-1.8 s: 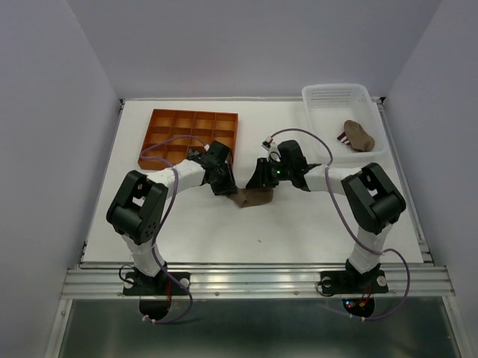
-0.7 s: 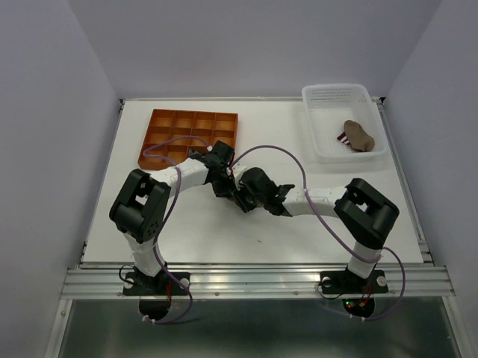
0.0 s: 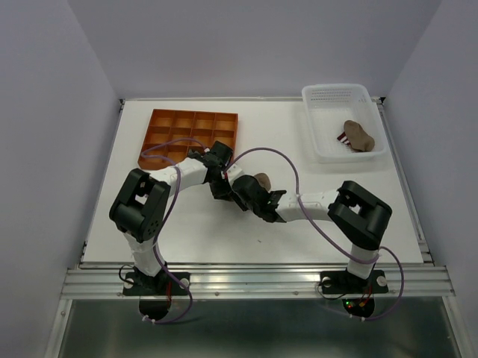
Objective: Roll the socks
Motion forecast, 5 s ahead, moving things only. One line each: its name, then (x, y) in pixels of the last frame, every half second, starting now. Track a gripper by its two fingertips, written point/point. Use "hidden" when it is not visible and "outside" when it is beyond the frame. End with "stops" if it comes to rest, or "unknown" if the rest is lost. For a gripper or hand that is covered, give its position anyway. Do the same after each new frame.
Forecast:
brown sock: (249, 189) (248, 192) (245, 208) (244, 215) (245, 214) (245, 214) (245, 214) (245, 214) (242, 215) stops
robot's left gripper: (228, 198)/(236, 196) (228, 199)/(236, 197) (231, 199)/(238, 196) (232, 198)/(239, 196) (229, 191)/(243, 189) (231, 199)/(245, 200) (226, 204)/(241, 206) (227, 204)/(242, 207) (223, 205)/(237, 208) stops
robot's right gripper: (238, 198)/(244, 192) (234, 207)/(239, 199) (231, 210)/(236, 202) (240, 203)/(245, 198) (248, 224)/(254, 220) (257, 229)/(263, 225) (255, 239)/(261, 236) (255, 236)/(259, 235) (258, 233)/(258, 233) (255, 236)/(261, 233) (249, 233)/(253, 232)

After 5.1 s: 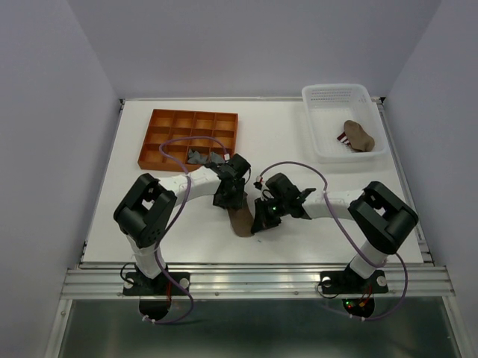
brown sock: (240, 215) (240, 215) (242, 214) (242, 215) (244, 213) (247, 207) (244, 206) (243, 205) (243, 205) (243, 205) hidden
robot's left gripper: (225, 207)/(237, 208) (221, 207)/(233, 209) (215, 209)/(228, 211) (219, 213)/(222, 213) (221, 213)/(224, 214) (226, 209)/(228, 209) (222, 209)/(230, 207) (219, 203)/(235, 199) (190, 200)/(204, 191) (182, 198)/(195, 188) (186, 198)/(198, 188)
robot's right gripper: (251, 232)/(251, 232) (259, 224)/(259, 224) (266, 218)/(266, 218) (266, 217)/(266, 217) (269, 213)/(269, 213) (272, 203)/(275, 203) (265, 192)/(271, 191) (257, 198)/(262, 197) (219, 202)/(224, 199) (221, 205)/(227, 201) (224, 204)/(230, 199)

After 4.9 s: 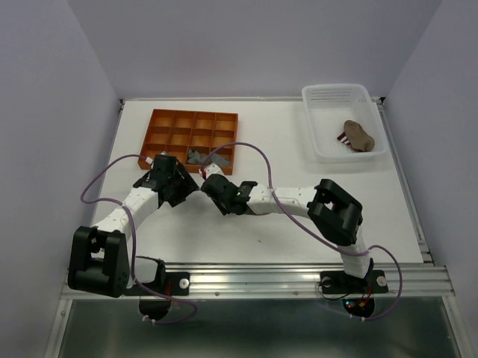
brown sock: hidden hidden (246, 205) hidden hidden hidden hidden hidden hidden (258, 209) (262, 214)
robot's left gripper: (185, 198)/(198, 188) (187, 198)/(200, 188) (188, 197)/(201, 187) (188, 196)/(201, 187) (189, 196)/(201, 187) (190, 196)/(202, 186) (190, 196)/(203, 186) (191, 196)/(203, 186) (191, 197)/(204, 187) (201, 201)/(216, 192) (220, 203)/(236, 196)
robot's right gripper: (224, 204)/(230, 199) (225, 203)/(231, 199) (223, 199)/(228, 195) (225, 201)/(231, 197) (234, 204)/(238, 201) (233, 201)/(237, 198) (237, 200)/(242, 196) (242, 203)/(246, 200) (245, 202)/(245, 202) (242, 208)/(242, 208) (248, 211)/(248, 211)

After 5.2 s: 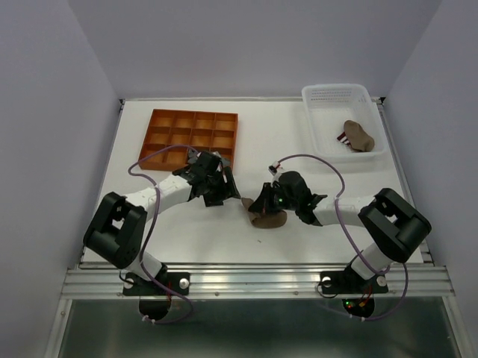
robot's left gripper: (223, 203)/(240, 197) (235, 202)/(250, 198) (241, 205)/(252, 202) (248, 206)/(248, 206) (250, 204)/(250, 204) (251, 204)/(251, 204) (249, 205)/(249, 205) (251, 208)/(251, 208) (250, 211)/(250, 211) (243, 210)/(249, 210) (222, 197)/(235, 194)
robot's right gripper: (248, 209)/(248, 209) (247, 211)/(247, 211) (247, 213)/(247, 213) (247, 213)/(250, 212) (273, 219)/(280, 218) (280, 220)/(281, 220) (276, 209)/(276, 209) (278, 203)/(278, 203) (278, 201)/(278, 201) (272, 196)/(278, 194) (251, 213)/(258, 208)

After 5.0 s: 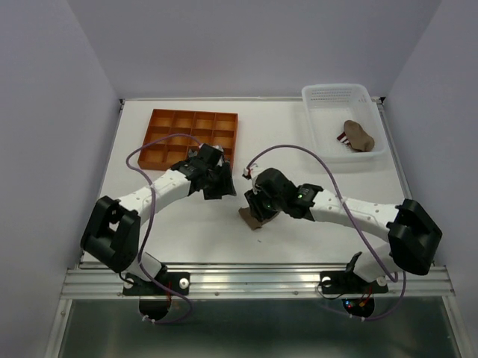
robot's left gripper: (221, 197)/(235, 194) (196, 197)/(209, 191) (195, 196)/(208, 191) (199, 200)/(212, 194) (214, 207)/(228, 202) (232, 207)/(246, 203) (241, 207)/(250, 205) (251, 205)/(251, 205) (247, 204)/(247, 204) (246, 207)/(246, 207) (245, 208)/(245, 208)
robot's right gripper: (251, 213)/(258, 208) (245, 219)/(253, 212) (251, 217)/(251, 217) (246, 218)/(246, 218) (248, 216)/(248, 216) (249, 216)/(249, 216) (250, 214)/(250, 214) (250, 215)/(250, 215) (254, 208)/(259, 206) (247, 219)/(253, 213) (242, 224)/(249, 217)

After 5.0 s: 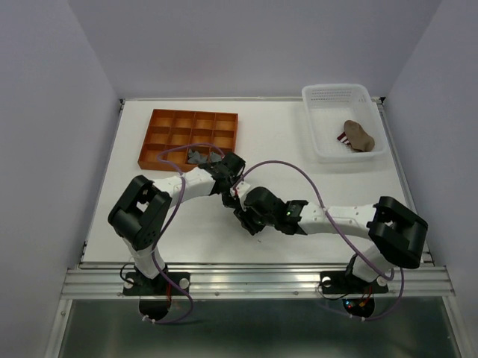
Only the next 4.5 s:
brown sock: hidden hidden (255, 210) (255, 210) (258, 207) (260, 207) (262, 207) (263, 206) stops
robot's left gripper: (245, 208)/(245, 208) (244, 209)/(244, 209) (241, 208)/(244, 207) (234, 197)/(240, 195) (233, 192)/(241, 189) (241, 196)/(250, 194) (244, 201)/(254, 199) (246, 207)/(255, 205) (255, 205)/(256, 205) (256, 205)/(256, 205)
robot's right gripper: (242, 224)/(249, 217) (244, 223)/(250, 216) (247, 219)/(248, 218) (248, 215)/(249, 214) (253, 212)/(254, 212) (254, 211)/(255, 211) (257, 210)/(257, 210) (256, 210)/(257, 210) (258, 210)/(259, 210) (255, 206)/(260, 204)

